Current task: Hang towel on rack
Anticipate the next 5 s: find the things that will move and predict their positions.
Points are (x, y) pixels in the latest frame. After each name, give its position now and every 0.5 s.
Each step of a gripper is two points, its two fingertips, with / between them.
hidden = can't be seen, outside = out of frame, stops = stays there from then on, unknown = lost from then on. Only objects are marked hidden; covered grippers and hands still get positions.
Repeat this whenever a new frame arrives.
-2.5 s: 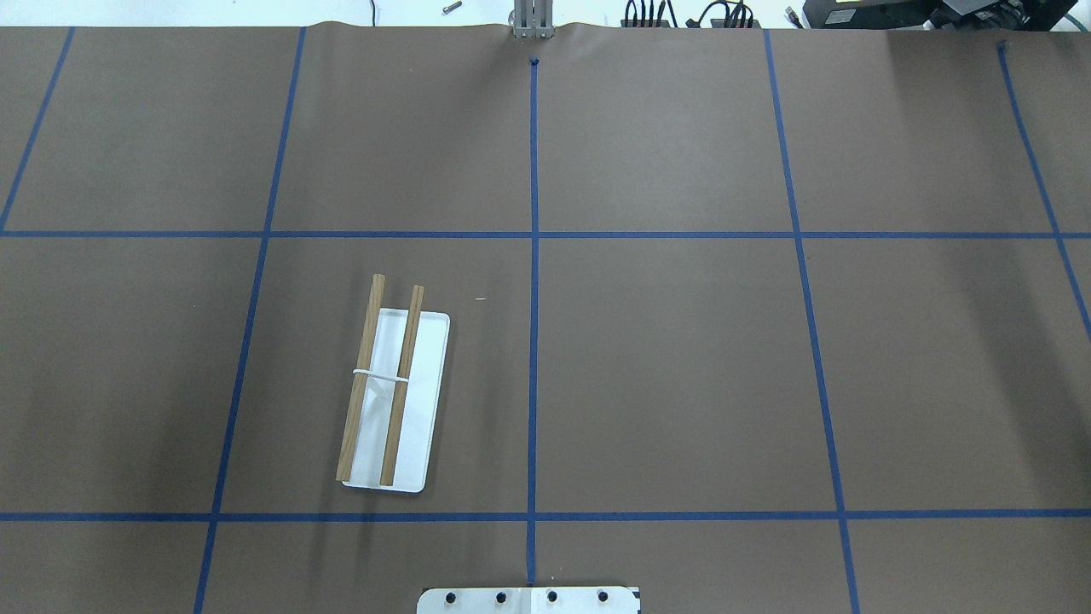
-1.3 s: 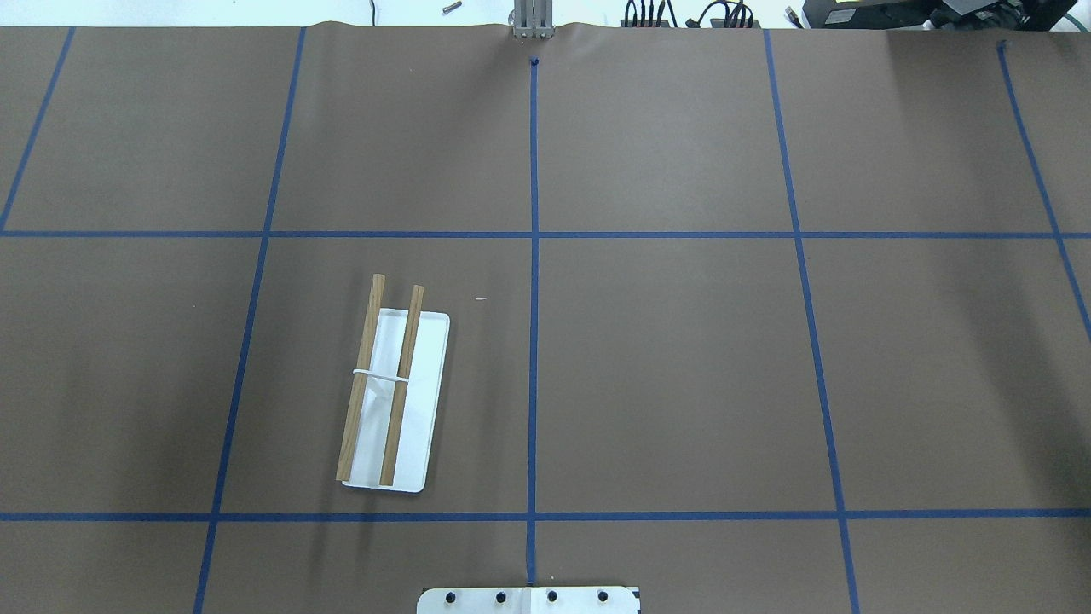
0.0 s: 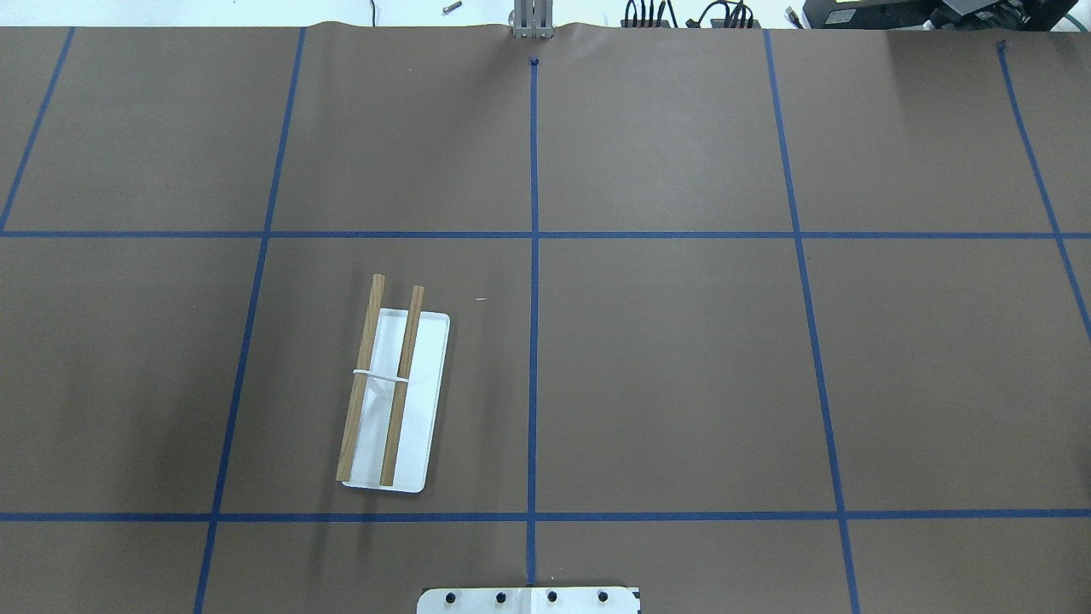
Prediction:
blue towel: hidden hidden hidden hidden hidden hidden hidden (1072, 406) (957, 245) (812, 206) (717, 200)
robot's left gripper: outside outside outside outside outside outside outside outside outside outside (95, 82)/(154, 48)
robot's right gripper: outside outside outside outside outside outside outside outside (1040, 199)/(1040, 198) (876, 143)/(876, 143) (755, 138)/(756, 139)

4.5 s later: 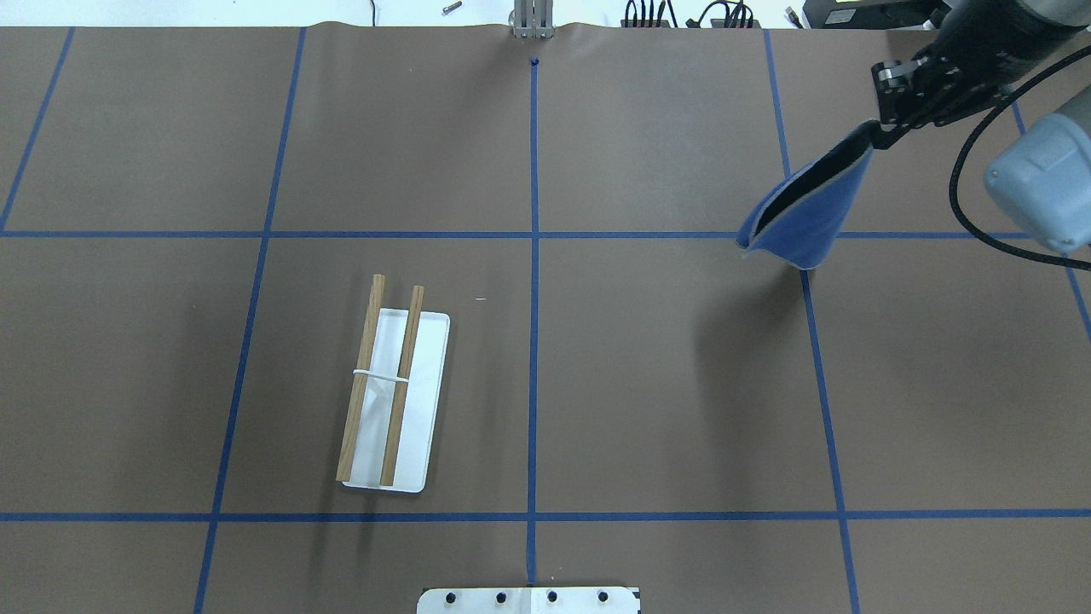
blue towel: (808, 205) (714, 200) (660, 205) (617, 209) (577, 212) (556, 208) (558, 197) (559, 186) (568, 187) (551, 183) (539, 166)
robot's left gripper: outside (101, 83)/(160, 48) (289, 109)/(334, 49) (425, 142)/(457, 76) (489, 165)/(508, 93) (517, 176)/(532, 101) (532, 193)/(547, 117) (534, 197)/(548, 121) (539, 184)/(548, 127) (546, 151)/(546, 149) (537, 139)/(538, 137)
robot's right gripper: (873, 142)/(873, 142) (753, 139)/(753, 139) (691, 138)/(691, 138) (624, 159)/(625, 159) (579, 158)/(580, 158) (563, 138)/(564, 138) (562, 122)/(562, 122) (566, 115)/(566, 115) (567, 112)/(567, 112) (570, 114)/(570, 114) (578, 115)/(619, 127)

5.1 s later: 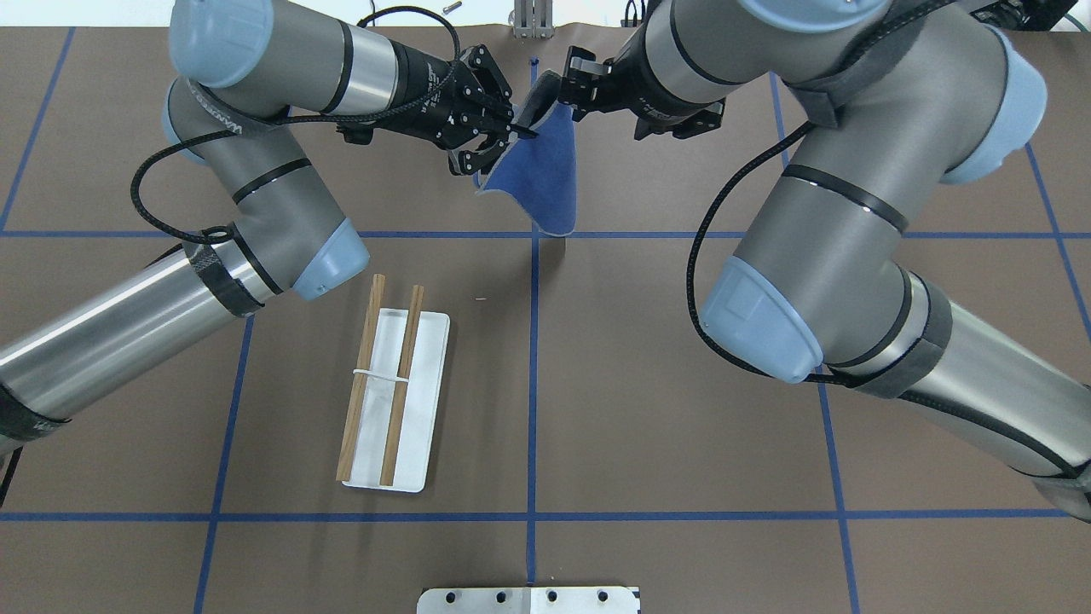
blue towel: (537, 164) (514, 202) (492, 241) (428, 303) (400, 306) (360, 289) (369, 294) (377, 298) (386, 301) stops
robot's left gripper: (534, 133)/(534, 131) (515, 116)/(515, 114) (482, 183)/(483, 182) (415, 274)/(416, 274) (379, 282)/(380, 282) (319, 268)/(320, 267) (323, 285)/(324, 285) (327, 295)/(336, 293) (316, 277)/(341, 274) (297, 225)/(337, 219) (218, 144)/(264, 157)
robot's right gripper: (584, 113)/(634, 128) (674, 103)/(752, 119) (732, 109)/(804, 108) (774, 107)/(845, 99) (800, 98)/(870, 88) (800, 97)/(871, 87) (800, 96)/(871, 87) (800, 96)/(870, 86) (799, 94)/(869, 85) (803, 87)/(873, 80) (808, 83)/(879, 76)

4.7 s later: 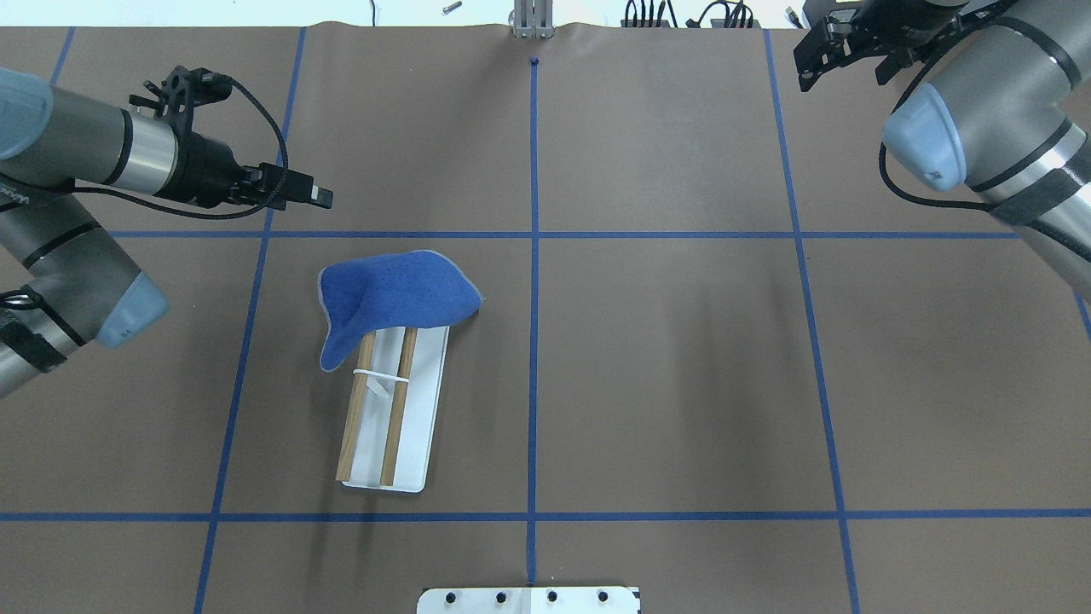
robot's left gripper: (290, 203)/(331, 202) (175, 117)/(224, 136) (8, 69)/(69, 101) outside outside outside outside outside outside outside outside
robot's right gripper: (804, 85)/(874, 78) (812, 81)/(883, 74) (849, 63)/(921, 55) (938, 66)/(1006, 53) (1086, 109)/outside outside outside outside outside outside outside

